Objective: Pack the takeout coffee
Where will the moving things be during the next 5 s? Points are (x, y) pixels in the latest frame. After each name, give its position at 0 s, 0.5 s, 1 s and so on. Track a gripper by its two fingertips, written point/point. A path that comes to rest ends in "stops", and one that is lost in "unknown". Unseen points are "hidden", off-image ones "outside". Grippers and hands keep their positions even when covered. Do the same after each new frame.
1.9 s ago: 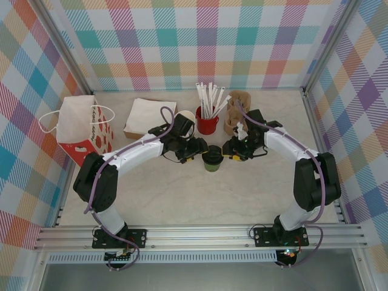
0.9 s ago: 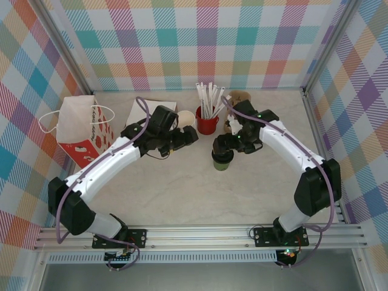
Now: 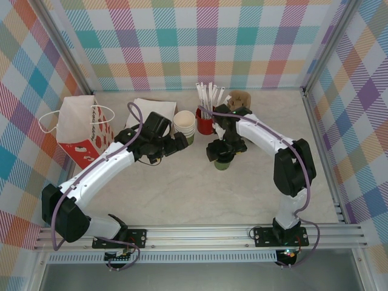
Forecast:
green coffee cup with black lid: (222, 158) (224, 157) (246, 149) (258, 147) stops
robot's left gripper: (163, 154)/(183, 145) (159, 154)/(180, 144) (155, 154)/(177, 145) (155, 155)/(176, 145) (154, 155)/(176, 145) (154, 155)/(176, 145) (156, 153)/(178, 144) (129, 122)/(151, 112) (82, 118)/(105, 104) (67, 125)/(88, 110) (79, 132)/(97, 120)
robot's right gripper: (214, 160)/(233, 154) (215, 160)/(232, 155) (240, 147)/(258, 146) (247, 147)/(266, 147) (248, 144)/(269, 144) (255, 132)/(278, 133) (245, 141)/(264, 144) (242, 150)/(258, 154) stops

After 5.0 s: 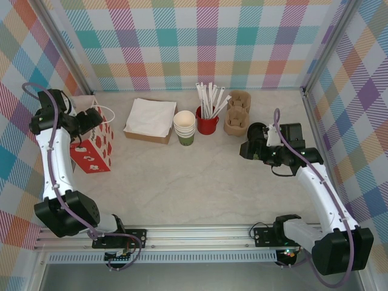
red and white paper bag: (85, 132) (84, 133) (85, 141) (91, 141) (96, 141) (113, 145) (144, 139) (162, 140) (169, 139) (181, 148) (181, 153)
robot's left gripper: (79, 132)/(97, 120) (87, 132)/(95, 127) (86, 130)/(86, 130) (87, 131)/(87, 131) (101, 134)/(101, 134) (123, 142)/(123, 142) (154, 140)/(154, 140) (181, 142)/(181, 142) (187, 143)/(187, 143) (180, 149)/(180, 149) (189, 154)/(189, 154)

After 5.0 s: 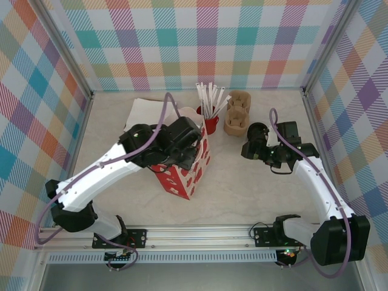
red and white paper bag: (181, 153) (190, 158) stops
robot's left gripper: (189, 154)/(189, 154) (196, 154)/(201, 156) (192, 145)/(205, 151) (158, 127)/(177, 129) (155, 138)/(173, 139) (162, 142)/(174, 143) stops
robot's right gripper: (244, 152)/(262, 158) (244, 152)/(262, 158) (244, 153)/(263, 159) (245, 152)/(264, 157) (245, 147)/(264, 152) (244, 122)/(262, 124) (237, 112)/(252, 104) (235, 111)/(245, 98) (233, 116)/(241, 104) (235, 114)/(239, 107) (237, 113)/(239, 108)

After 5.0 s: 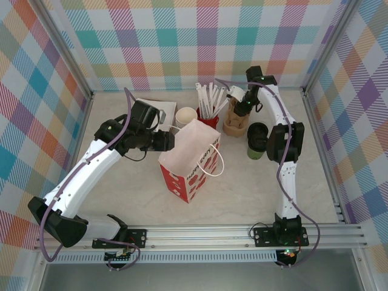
brown cardboard cup carrier: (238, 113) (239, 111) (243, 105) (246, 102) (227, 111) (208, 121) (196, 129) (194, 135) (193, 141) (194, 145) (193, 148)
robot's left gripper: (160, 142)/(171, 142) (160, 142)/(171, 142) (160, 142)/(171, 142) (160, 142)/(171, 142) (162, 141)/(171, 141) (163, 143)/(171, 143) (166, 143)/(172, 143) (168, 143)/(172, 143) (169, 143)/(173, 143) stops
robot's right gripper: (237, 113)/(239, 108) (238, 111)/(241, 107) (241, 107)/(244, 102) (250, 97)/(254, 94) (240, 109)/(244, 108) (213, 123)/(214, 123) (194, 129)/(196, 130) (195, 135)/(198, 136) (197, 141)/(201, 141) (198, 145)/(202, 144) (197, 149)/(201, 147)

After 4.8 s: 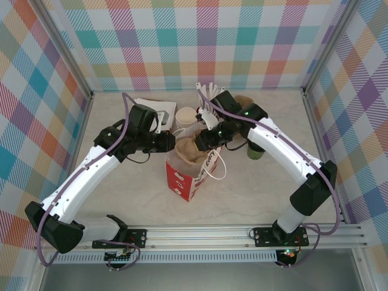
brown cardboard cup carrier: (193, 148) (193, 148) (193, 149) (193, 147) (194, 146) (195, 149) (195, 153) (195, 154) (196, 154) (198, 153) (199, 153)
robot's right gripper: (198, 147)/(202, 146) (196, 148)/(200, 146) (196, 148)/(201, 146) (196, 139)/(200, 136) (196, 144)/(200, 141) (199, 147)/(202, 143) (195, 151)/(198, 147) (193, 151)/(196, 147) (195, 152)/(198, 147) (194, 154)/(199, 145) (194, 148)/(204, 135)

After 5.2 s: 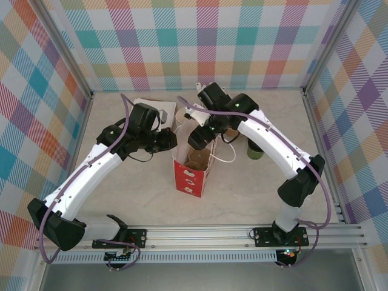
red and white paper bag: (194, 155) (193, 153) (193, 153) (193, 153) (193, 153) (194, 153) (196, 153) (198, 153) (192, 152) (187, 152) (186, 152)
brown cardboard cup carrier: (197, 157) (194, 159) (194, 159) (194, 159) (194, 159) (195, 160) (196, 161) (198, 162) (193, 161) (188, 160) (187, 160)
robot's left gripper: (174, 143)/(176, 142) (170, 142)/(180, 140) (158, 131)/(175, 128) (157, 121)/(176, 120) (170, 105)/(189, 111) (184, 112)/(197, 121) (190, 115)/(191, 116) (178, 119)/(179, 119) (161, 123)/(163, 123) (141, 122)/(161, 119) (129, 132)/(153, 128)
robot's right gripper: (193, 143)/(204, 131) (208, 122)/(228, 111) (227, 133)/(250, 128) (237, 157)/(260, 154) (240, 166)/(263, 164) (241, 168)/(264, 166) (243, 167)/(266, 166) (249, 156)/(272, 157) (251, 153)/(274, 156) (249, 154)/(271, 158) (247, 151)/(269, 154)

